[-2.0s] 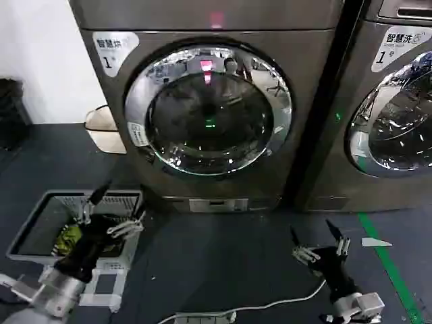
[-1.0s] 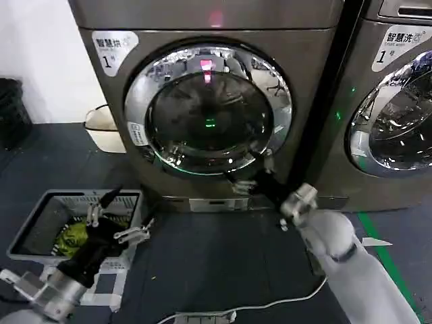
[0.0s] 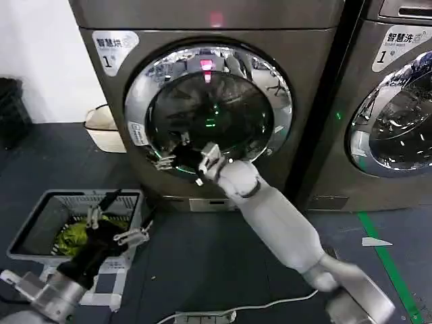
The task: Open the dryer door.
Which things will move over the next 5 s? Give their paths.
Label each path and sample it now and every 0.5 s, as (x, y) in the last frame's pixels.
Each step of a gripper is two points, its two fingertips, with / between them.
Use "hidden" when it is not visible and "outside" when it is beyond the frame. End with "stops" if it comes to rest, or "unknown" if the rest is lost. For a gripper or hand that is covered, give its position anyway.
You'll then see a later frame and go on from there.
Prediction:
round glass dryer door: (209, 110) (209, 110) (209, 110) (205, 115) (202, 119) (196, 130) (198, 138) (206, 142) stops
left gripper: (122, 188)/(156, 207) (124, 189)/(157, 208) (125, 190)/(159, 210) (99, 189)/(133, 207) (73, 188)/(107, 204) (49, 172)/(84, 184) (50, 161)/(85, 173) (71, 158)/(104, 172) (83, 152)/(113, 167) (89, 143)/(116, 158) (114, 141)/(138, 159)
right gripper: (140, 155)/(168, 131) (130, 154)/(154, 128) (125, 152)/(147, 126) (120, 167)/(142, 136) (115, 182)/(137, 146) (113, 207)/(132, 169) (130, 228)/(140, 187) (158, 234)/(160, 190) (184, 238)/(181, 193) (206, 243)/(198, 200) (244, 233)/(238, 193)

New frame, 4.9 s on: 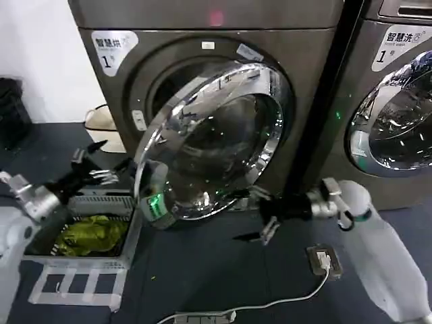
round glass dryer door: (208, 143) (208, 143) (217, 155) (237, 166) (257, 177) (319, 193) (357, 188) (366, 158) (369, 148) (370, 146) (371, 145)
left gripper: (108, 140)/(133, 157) (140, 144)/(159, 166) (162, 150)/(181, 175) (188, 162)/(205, 189) (213, 175)/(229, 203) (272, 183)/(289, 218) (315, 183)/(333, 220) (350, 171)/(372, 205) (367, 159)/(388, 194) (363, 152)/(385, 187) (329, 158)/(350, 196)
right gripper: (232, 238)/(225, 196) (292, 214)/(292, 180) (381, 191)/(378, 172) outside outside outside outside outside outside outside outside

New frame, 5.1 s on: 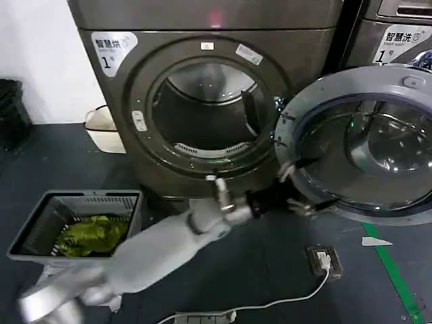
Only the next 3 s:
left gripper: (321, 159)/(342, 198) (244, 192)/(255, 233) (155, 214)/(151, 255) (120, 207)/(113, 245) (84, 198)/(75, 234) (63, 197)/(50, 233) (62, 194)/(48, 230)

